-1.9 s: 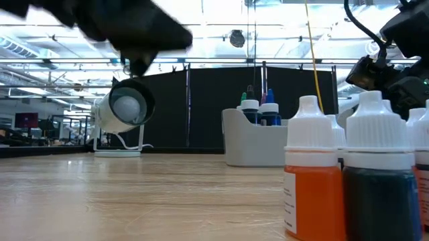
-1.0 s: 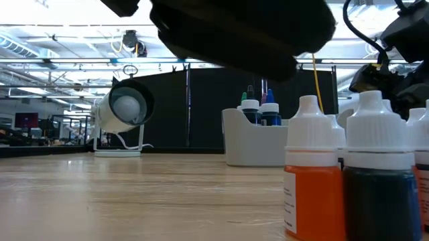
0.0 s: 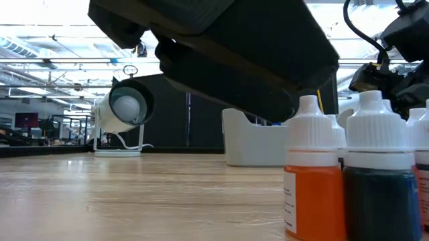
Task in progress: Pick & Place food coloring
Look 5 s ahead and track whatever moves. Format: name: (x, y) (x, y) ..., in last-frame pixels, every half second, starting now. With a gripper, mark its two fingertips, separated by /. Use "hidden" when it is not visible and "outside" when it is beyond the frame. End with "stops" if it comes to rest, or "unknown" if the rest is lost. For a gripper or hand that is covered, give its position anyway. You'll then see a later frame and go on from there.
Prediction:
orange food coloring bottle: (313, 174) (313, 174) (309, 174) (292, 139) (286, 52) (308, 27) (308, 74) (310, 75) (307, 82) (308, 91) (314, 92)
robot's left gripper: (294, 115)/(326, 82) (310, 162)/(348, 162) (315, 157)/(348, 155) (306, 164)/(313, 165) outside (322, 27)/(327, 21) (310, 73)/(314, 70) (316, 81)/(321, 80) (301, 75)/(309, 73) (305, 94)/(314, 93) (314, 86)/(322, 86)
robot's right gripper: (353, 154)/(352, 154) (350, 150)/(349, 150) (350, 150)/(349, 150) (350, 150)/(349, 150) (350, 150)/(349, 150) (348, 147)/(347, 147) (346, 144)/(345, 144) (347, 147)/(346, 147) stops

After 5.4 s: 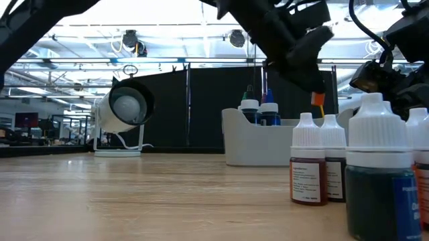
orange food coloring bottle: (318, 93) (313, 102) (312, 115) (315, 111) (319, 107) (323, 106) hidden hidden hidden hidden hidden
robot's left gripper: (321, 93)/(325, 93) (316, 101)/(317, 103) (315, 117)/(316, 118) (319, 108)/(322, 109) (318, 104)/(323, 105) (325, 103)/(329, 103) (326, 113)/(331, 114) (326, 118)/(331, 119) (327, 117)/(336, 118) outside outside

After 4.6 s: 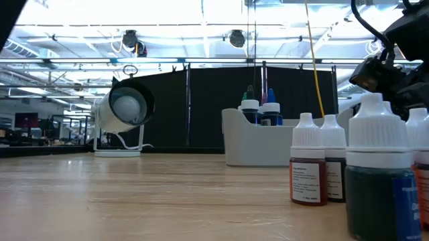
robot's left gripper: outside outside (184, 73)/(183, 73) (196, 78)/(195, 78) (208, 61)/(209, 60) (205, 68)/(205, 66) stops
robot's right gripper: (346, 146)/(345, 146) (345, 145)/(344, 145) (349, 150)/(348, 150) (385, 163)/(382, 163) outside outside/(428, 67) (408, 54)/(361, 56) outside/(381, 37) outside/(365, 104) outside/(365, 104) outside/(365, 132)

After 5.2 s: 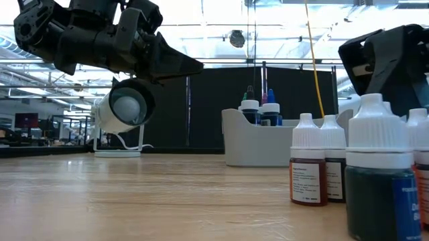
bright red food coloring bottle: (418, 164) (418, 164) (418, 164) (418, 164) (417, 156) (414, 114) (413, 90) hidden (298, 77) (296, 107) (292, 117)
robot's left gripper: (205, 68)/(205, 67) (205, 68)/(205, 67) (205, 68)/(205, 67) (205, 68)/(205, 67) (205, 68)/(205, 67) (205, 68)/(205, 67) (204, 73)/(204, 72) (203, 77)/(203, 76) stops
robot's right gripper: outside/(365, 133) outside/(358, 138) outside/(380, 145) outside/(364, 177) (428, 169)/(372, 163) outside/(411, 164) (385, 15)/(371, 21) (300, 9)/(298, 13) (294, 80)/(296, 80) (290, 106)/(293, 106) (288, 119)/(289, 118)

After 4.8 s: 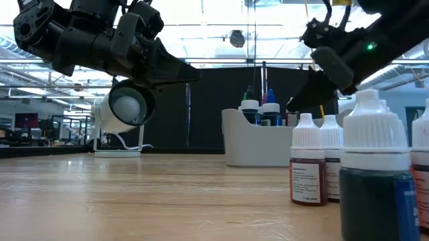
bright red food coloring bottle: (292, 114) (293, 123) (294, 129) hidden hidden hidden hidden hidden hidden hidden hidden
robot's left gripper: (203, 76)/(203, 75) (203, 76)/(203, 75) (203, 76)/(203, 75) (203, 76)/(203, 75) (203, 76)/(203, 75) (203, 76)/(203, 75) (203, 78)/(202, 77) (202, 80)/(202, 79) (182, 92)/(180, 90) (246, 63)/(245, 58) (262, 56)/(262, 51)
robot's right gripper: (289, 114)/(290, 114) (291, 123)/(292, 123) (292, 130)/(292, 130) (293, 136)/(293, 135) (294, 140)/(294, 139) (293, 139)/(292, 138) (309, 81)/(306, 83) (373, 81)/(372, 82) (414, 85)/(413, 85) outside outside

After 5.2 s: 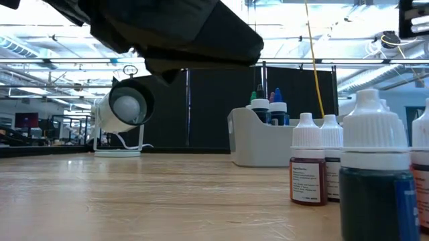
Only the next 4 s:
robot's left gripper: (262, 55)/(263, 50) (284, 52)/(287, 47) (321, 98)/(327, 95) (297, 123)/(318, 116) (304, 162)/(328, 166) (307, 155)/(330, 158) (313, 150)/(336, 152) (308, 155)/(328, 158) (311, 155)/(322, 154)

